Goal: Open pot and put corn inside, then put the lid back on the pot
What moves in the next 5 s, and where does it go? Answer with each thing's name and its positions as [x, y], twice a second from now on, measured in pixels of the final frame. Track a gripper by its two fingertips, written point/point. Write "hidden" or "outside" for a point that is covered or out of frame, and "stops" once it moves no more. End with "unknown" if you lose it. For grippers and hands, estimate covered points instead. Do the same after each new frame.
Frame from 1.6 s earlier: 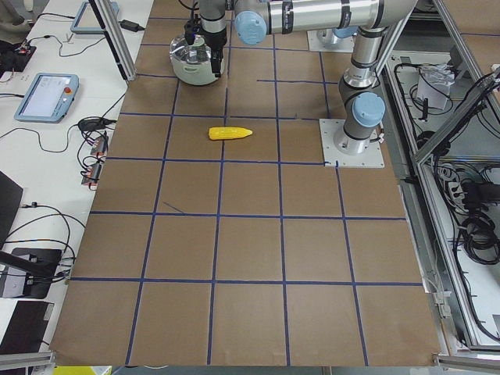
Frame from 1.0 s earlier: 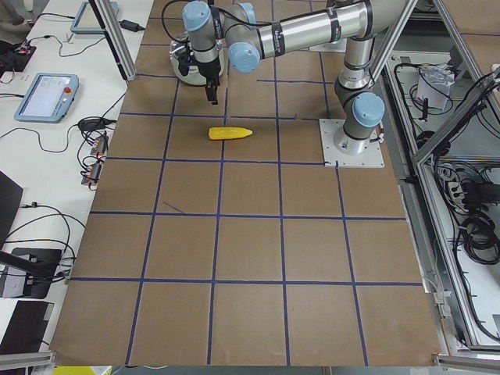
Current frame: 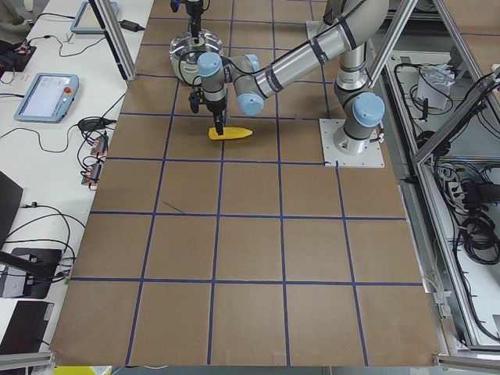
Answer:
yellow corn cob: [230, 134] [230, 134] [230, 134] [228, 130] [223, 122] [215, 99] [205, 65] [202, 56] [199, 48] [199, 53] [199, 58]
glass pot lid: [196, 46] [196, 42] [196, 38] [197, 29] [200, 12] [202, 2] hidden hidden hidden hidden hidden
robot's left gripper: [221, 134]/[219, 119] [226, 138]/[224, 123] [228, 139]/[226, 124] [225, 143]/[222, 128] [219, 136]/[218, 130] [207, 100]/[207, 96] [195, 64]/[195, 61] [185, 53]/[185, 50] [189, 50]/[189, 47] [193, 52]/[192, 47] [191, 53]/[191, 43]
robot's right gripper: [198, 45]/[200, 34] [197, 46]/[199, 37] [196, 42]/[197, 35] [197, 24]/[198, 18] [197, 1]/outside [206, 3]/outside [210, 3]/outside [211, 5]/[210, 0] [211, 5]/outside [211, 4]/outside outside

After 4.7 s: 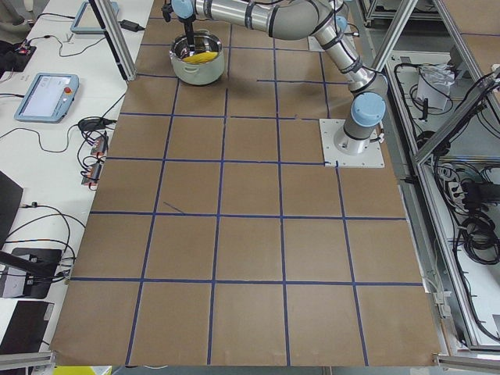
robot's left gripper: [192, 53]/[191, 44] [189, 54]/[191, 44] [186, 57]/[191, 46] [206, 62]/[211, 50] [218, 62]/[222, 48] [225, 64]/[227, 49] stops
robot's right gripper: [210, 4]/outside outside outside [195, 3]/outside [192, 19]/[193, 13] [195, 31]/[197, 25] [197, 36]/[199, 30] [199, 41]/[201, 35] stops

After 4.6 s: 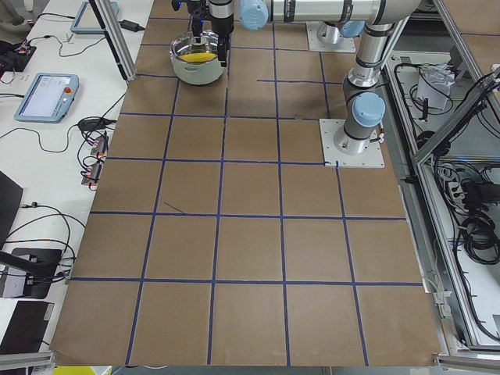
robot's right gripper: [199, 44]/[201, 38] [198, 44]/[200, 38] [198, 44]/[200, 38] [198, 44]/[200, 38] [198, 43]/[200, 37] [197, 43]/[199, 37] [196, 44]/[198, 37] [194, 43]/[197, 33] [191, 31]/[194, 22] [211, 9]/outside outside

